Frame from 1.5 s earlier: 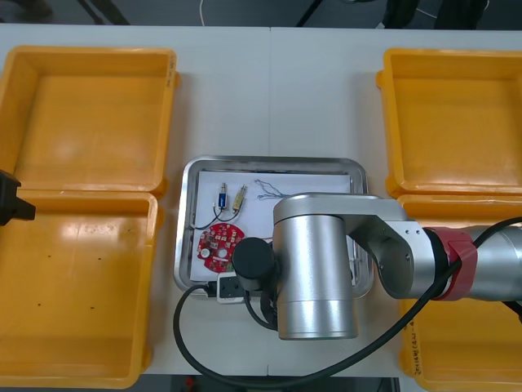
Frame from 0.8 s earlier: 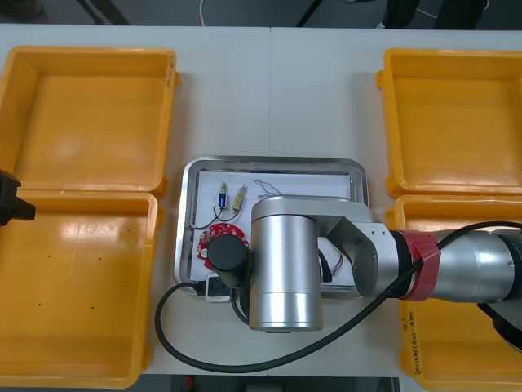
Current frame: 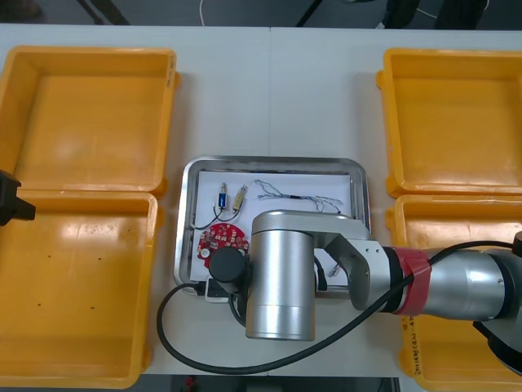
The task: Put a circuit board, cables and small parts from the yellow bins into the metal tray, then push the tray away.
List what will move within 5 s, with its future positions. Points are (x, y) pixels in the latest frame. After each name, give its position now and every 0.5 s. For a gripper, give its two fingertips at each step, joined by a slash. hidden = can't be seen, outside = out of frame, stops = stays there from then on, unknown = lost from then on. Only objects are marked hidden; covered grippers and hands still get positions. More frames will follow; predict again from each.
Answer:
metal tray: (273, 225) (273, 225) (273, 225) (274, 217) (277, 206) (275, 182) (275, 157) (276, 136) (277, 115) (275, 98) (272, 83)
round red circuit board: (222, 247) (222, 247) (222, 247) (224, 238) (228, 228) (227, 204) (227, 178) (229, 155) (231, 133) (229, 116) (227, 100)
cable with blue and yellow plugs: (225, 206) (225, 206) (225, 206) (227, 197) (230, 188) (229, 167) (229, 144) (231, 124) (233, 104) (231, 88) (229, 74)
thin gray wire bundle: (298, 197) (298, 197) (299, 198) (300, 191) (302, 181) (300, 159) (299, 137) (300, 117) (301, 99) (298, 82) (294, 66)
multicolored wire harness: (306, 249) (305, 250) (305, 251) (306, 242) (309, 231) (309, 205) (307, 179) (307, 158) (308, 137) (306, 119) (303, 102)
right gripper: (274, 279)/(274, 306) (272, 284)/(272, 301) (271, 289)/(271, 296) (274, 280)/(274, 287) (277, 268)/(277, 275) (277, 239)/(277, 246) (276, 209)/(276, 217) (276, 185)/(275, 192) (276, 161)/(275, 169) (275, 142)/(274, 150) (274, 125)/(273, 132)

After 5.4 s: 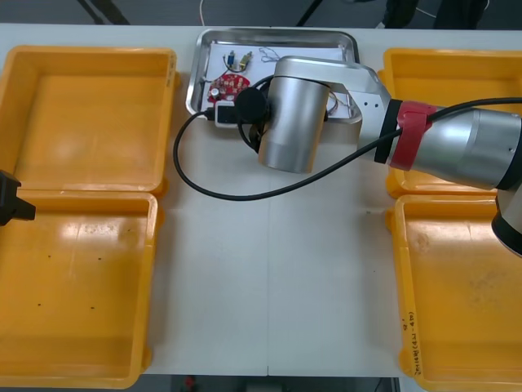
right gripper: (276, 114)/(275, 122) (276, 112)/(275, 119) (276, 114)/(274, 129) (277, 117)/(274, 139) (283, 128)/(280, 149) (299, 146)/(296, 168) (330, 158)/(326, 175) (378, 159)/(378, 171) (438, 170)/(440, 182) (499, 186)/(500, 198) outside

